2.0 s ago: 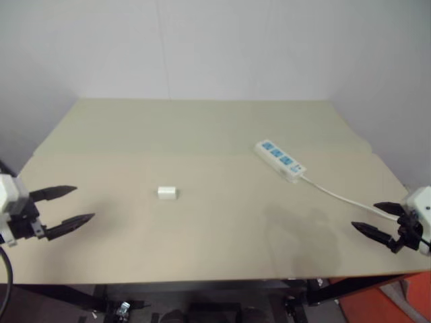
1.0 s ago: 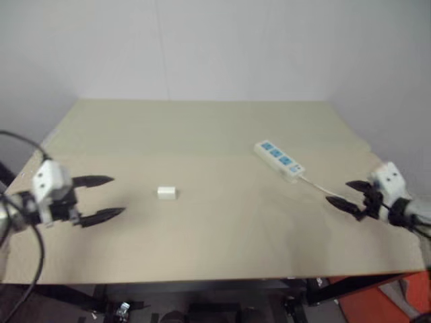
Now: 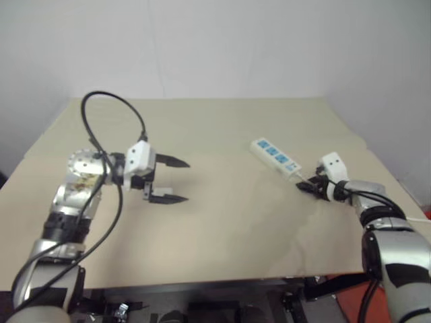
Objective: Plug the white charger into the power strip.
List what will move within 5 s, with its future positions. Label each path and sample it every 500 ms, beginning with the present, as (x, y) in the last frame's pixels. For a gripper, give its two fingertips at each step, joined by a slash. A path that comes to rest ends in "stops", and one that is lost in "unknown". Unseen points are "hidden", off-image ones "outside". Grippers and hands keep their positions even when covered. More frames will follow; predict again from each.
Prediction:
white power strip with blue sockets: (275, 158) (276, 157) (253, 178) (253, 182) (254, 182) (253, 182) (253, 182) (246, 191) (235, 206) (229, 209) (229, 208)
left gripper: (191, 166)/(189, 199) (189, 169)/(188, 201) (184, 171)/(183, 203) (184, 171)/(184, 203) (183, 171)/(183, 203) (181, 171)/(182, 203) (180, 171)/(181, 203) (182, 165)/(182, 197) (181, 157)/(177, 186) (174, 161)/(166, 184) (172, 175)/(168, 192)
right gripper: (306, 180)/(295, 184) (301, 182)/(297, 184) (285, 199)/(281, 203) (285, 198)/(276, 211) (285, 193)/(271, 208) (281, 190)/(265, 203) (278, 188)/(259, 198) (272, 193)/(257, 207) (262, 201)/(254, 221) (255, 202)/(251, 224) (254, 201)/(249, 224)

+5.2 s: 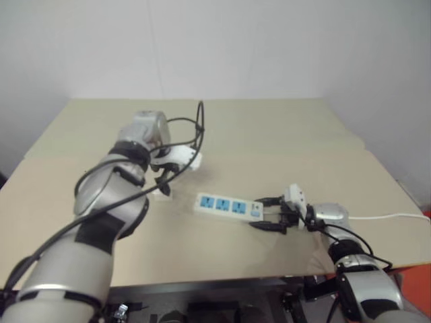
white charger: (162, 194) (160, 194) (160, 194) (172, 188) (189, 181) (205, 174) (224, 188) (234, 198) (236, 203) stops
left gripper: (171, 180)/(169, 196) (172, 184)/(171, 199) (172, 188)/(170, 201) (183, 180)/(182, 191) (195, 170)/(195, 180) (208, 160)/(209, 170) (229, 175)/(229, 185) (240, 186)/(240, 196) (242, 191)/(242, 201) stops

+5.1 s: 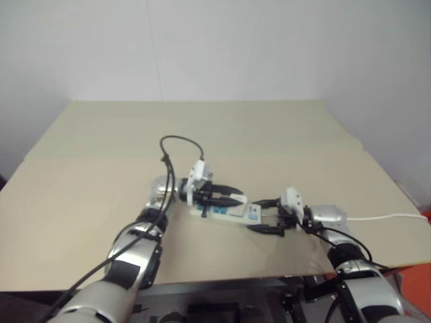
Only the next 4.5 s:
left gripper: (244, 193)/(244, 203) (245, 194)/(245, 204) (245, 193)/(245, 203) (245, 196)/(245, 206) (244, 198)/(244, 208) (241, 200)/(240, 214) (236, 203)/(235, 224) (231, 200)/(228, 228) (221, 185)/(217, 215) (189, 182)/(187, 216)
right gripper: (251, 203)/(246, 227) (251, 204)/(246, 227) (251, 204)/(246, 227) (251, 204)/(246, 228) (251, 205)/(245, 228) (250, 205)/(245, 229) (249, 207)/(244, 230) (249, 206)/(244, 230) (250, 206)/(243, 233) (284, 202)/(282, 229)

